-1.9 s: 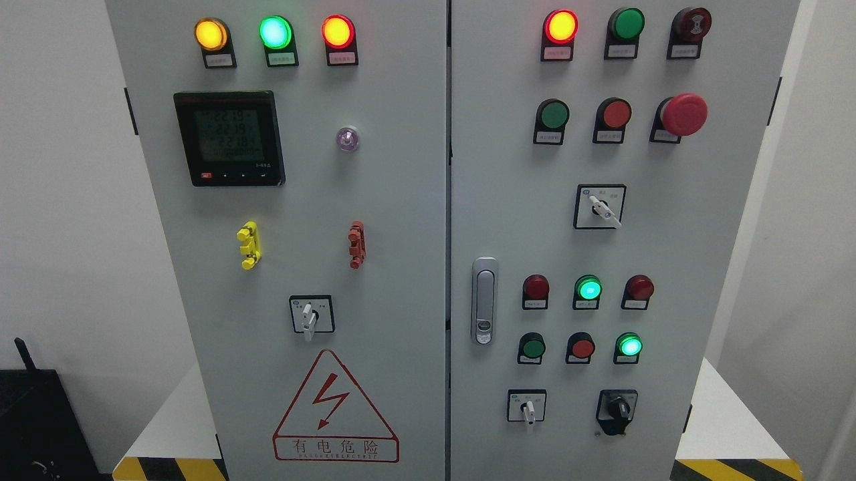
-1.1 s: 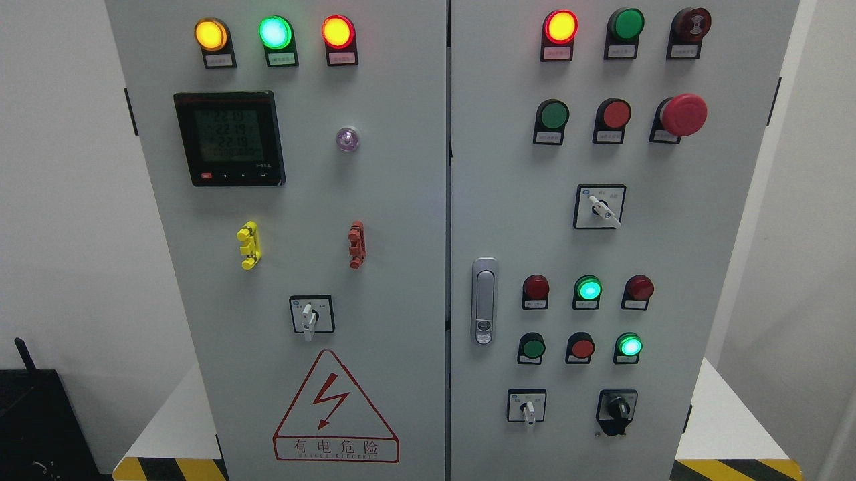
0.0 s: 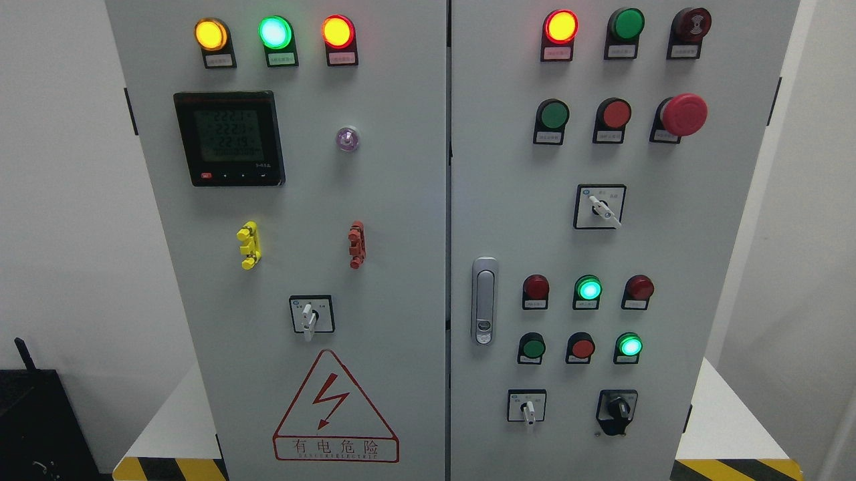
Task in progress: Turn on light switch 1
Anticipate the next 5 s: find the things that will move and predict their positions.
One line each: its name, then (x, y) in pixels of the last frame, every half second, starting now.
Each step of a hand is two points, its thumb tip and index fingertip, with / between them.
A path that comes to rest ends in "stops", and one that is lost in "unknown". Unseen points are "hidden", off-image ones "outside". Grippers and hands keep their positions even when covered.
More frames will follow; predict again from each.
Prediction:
grey robot hand: outside outside outside outside outside (292, 441)/(267, 440) (312, 411)/(285, 409) (322, 384)/(295, 385) (324, 368)/(296, 368) (321, 354)/(293, 355) (316, 342)/(290, 344)

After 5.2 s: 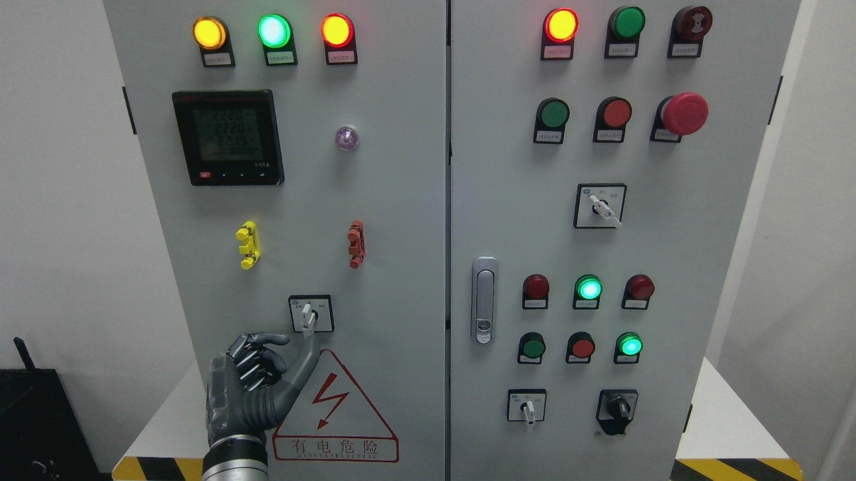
grey robot hand: (313, 337)/(289, 339) (313, 331)/(288, 335) (316, 327)/(292, 331) (325, 326)/(298, 330) (318, 325)/(293, 330) (326, 326)/(301, 331) (328, 323)/(302, 329) (324, 322)/(301, 329) stops

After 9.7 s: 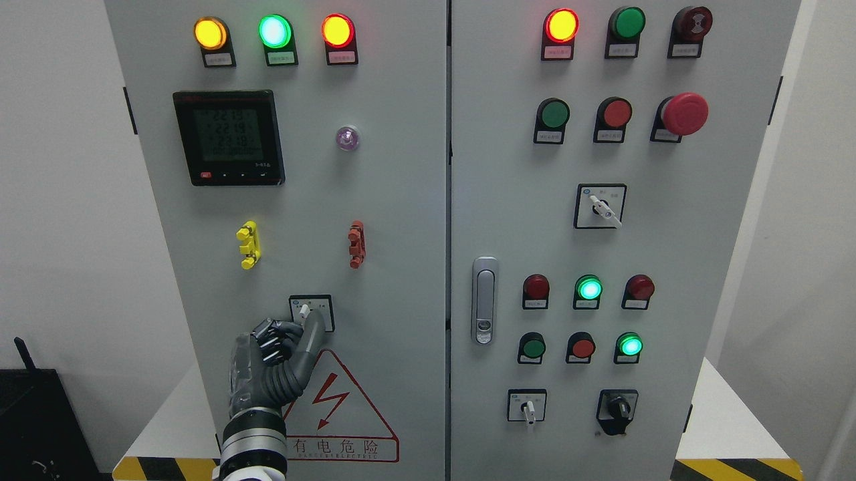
grey robot hand: (316, 313)/(304, 327) (316, 311)/(304, 327) (312, 310)/(301, 327) (312, 309)/(301, 327) (313, 308)/(301, 327) (320, 306)/(303, 328) (323, 311)/(307, 333) (320, 320)/(304, 342) (314, 338)/(297, 365) (307, 415)/(291, 433) outside

